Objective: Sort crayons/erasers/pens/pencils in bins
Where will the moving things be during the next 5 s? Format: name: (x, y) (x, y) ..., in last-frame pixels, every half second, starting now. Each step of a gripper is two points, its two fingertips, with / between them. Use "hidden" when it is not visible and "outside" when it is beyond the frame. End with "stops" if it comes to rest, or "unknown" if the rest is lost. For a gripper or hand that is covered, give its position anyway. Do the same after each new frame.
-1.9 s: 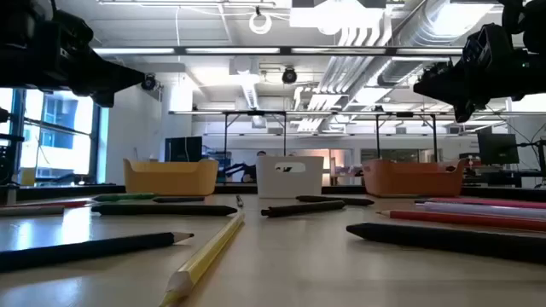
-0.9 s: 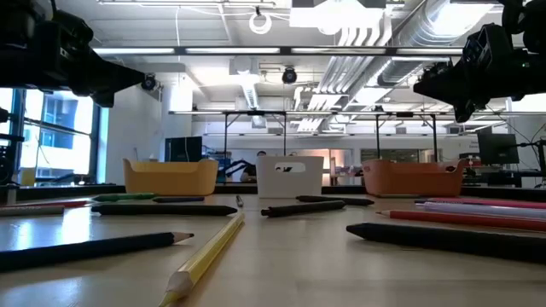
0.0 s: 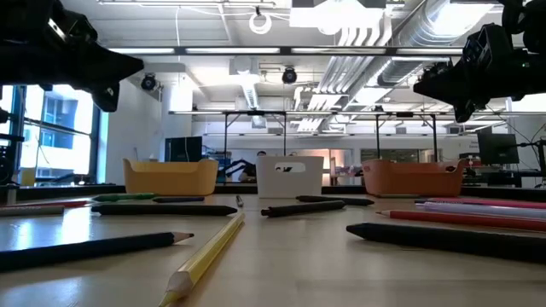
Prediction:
black pen: (164, 210) (164, 210) (164, 210) (164, 210) (164, 208) (166, 196) (168, 185) (187, 145) (216, 98) (245, 100) (274, 123)
robot's left gripper: (143, 65)/(143, 65) (158, 70)/(158, 70) (152, 117)/(152, 117) (162, 147)/(157, 145) (178, 201)/(170, 204) (171, 213)/(167, 214) (167, 202)/(165, 202) (196, 129)/(196, 128) (218, 95)/(218, 94) (245, 82)/(245, 81) (282, 119)/(283, 118)

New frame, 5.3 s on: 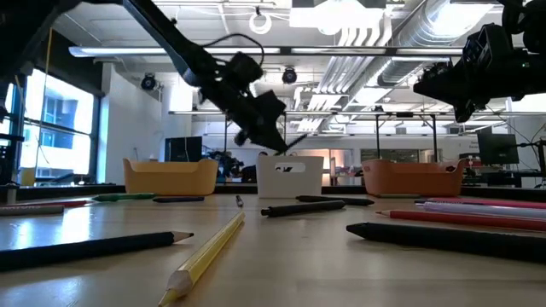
black pen: (290, 146) (285, 166) (284, 169) hidden hidden hidden hidden hidden hidden hidden hidden
robot's left gripper: (284, 146)/(284, 146) (283, 163)/(284, 163) (277, 167)/(279, 167) (278, 159)/(280, 158) (279, 105)/(279, 105) (235, 84)/(235, 84) (204, 82)/(204, 82) (201, 86)/(201, 86) stops
robot's right gripper: (414, 90)/(414, 90) (414, 90)/(414, 90) (414, 90)/(414, 90) (414, 90)/(414, 90) (415, 90)/(415, 90) (414, 89)/(414, 89) (414, 68)/(414, 68) (412, 110)/(412, 110) (451, 156)/(454, 157) (473, 191)/(483, 191) (470, 210)/(477, 209)

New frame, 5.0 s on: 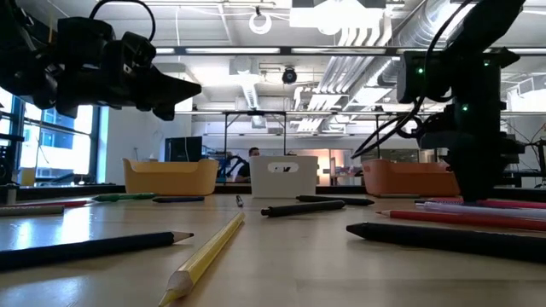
pink pencil: (486, 203) (488, 203) (445, 162) (392, 118) hidden hidden hidden hidden hidden hidden hidden
robot's right gripper: (470, 210)/(477, 209) (469, 205)/(470, 205) (414, 155)/(415, 155) (382, 113)/(383, 113) (391, 153)/(392, 152) (394, 174)/(395, 174) (400, 174)/(402, 171) (393, 146)/(393, 146) (395, 143)/(395, 143) (404, 140)/(404, 140) (441, 159)/(441, 159)

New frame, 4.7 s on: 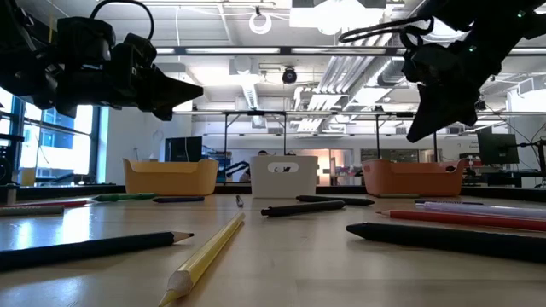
dark crayon: (449, 203) (449, 203) (449, 203) (449, 203) (448, 203) (412, 184) (344, 126) (271, 60) (242, 35) (242, 36) (235, 57)
robot's left gripper: (203, 90)/(203, 90) (203, 90)/(203, 90) (203, 91)/(203, 91) (204, 92)/(204, 92) (204, 86)/(204, 86) (203, 88)/(203, 88) (214, 64)/(213, 62) (230, 44)/(227, 32) (246, 33)/(242, 19) (245, 18)/(244, 13) (243, 13)/(242, 12)
robot's right gripper: (412, 142)/(412, 142) (455, 161)/(456, 162) (461, 195)/(468, 195) (465, 211)/(471, 209) (466, 210)/(469, 210) (447, 197)/(448, 197) (290, 100)/(290, 101) (247, 54)/(247, 55) (243, 47)/(243, 48) (243, 49)/(243, 50) (242, 45)/(244, 54)

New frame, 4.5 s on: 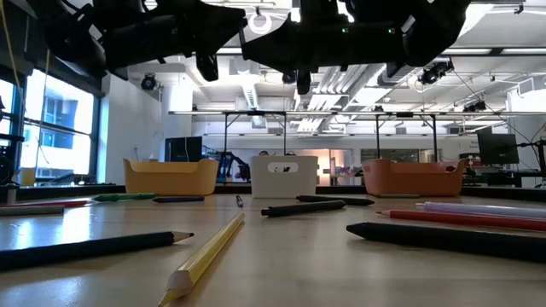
dark crayon: (242, 36) (235, 57) (228, 78) (212, 110) (194, 137) hidden hidden hidden hidden hidden hidden
robot's left gripper: (245, 18)/(244, 13) (243, 13)/(242, 12) (239, 20)/(238, 20) (212, 102)/(212, 102) (201, 153)/(201, 153) (199, 178)/(199, 178) (198, 174)/(201, 175) (220, 128)/(220, 128) (231, 95)/(231, 95) (218, 74)/(218, 74) (211, 68)/(211, 68)
robot's right gripper: (243, 49)/(243, 50) (242, 45)/(244, 54) (250, 65)/(255, 79) (306, 100)/(306, 100) (308, 100)/(308, 100) (306, 93)/(306, 93) (306, 93)/(306, 93) (299, 86)/(299, 86) (308, 84)/(308, 84) (342, 102)/(342, 102) (420, 125)/(420, 125)

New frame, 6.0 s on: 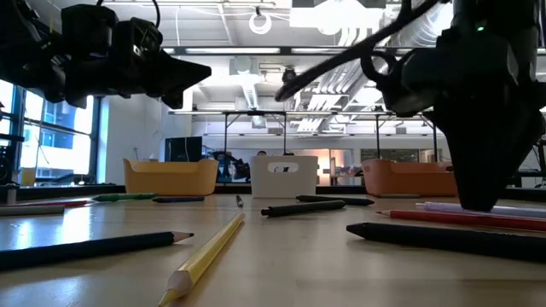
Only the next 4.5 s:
red pencil: (471, 219) (477, 219) (477, 201) (448, 147) (408, 115) (407, 142) (411, 163) hidden hidden hidden
robot's left gripper: (211, 70)/(211, 70) (211, 70)/(211, 70) (211, 70)/(211, 70) (211, 70)/(211, 70) (211, 73)/(211, 73) (211, 58)/(211, 58) (212, 57)/(212, 57) (212, 57)/(212, 57) (213, 67)/(213, 67) (221, 79)/(221, 79)
robot's right gripper: (473, 215)/(483, 216) (480, 232)/(485, 230) (483, 222)/(484, 221) (426, 133)/(427, 134) (388, 112)/(389, 112) (401, 146)/(401, 146) (406, 172)/(406, 172) (403, 181)/(403, 181) (405, 175)/(406, 173) (354, 107)/(354, 107)

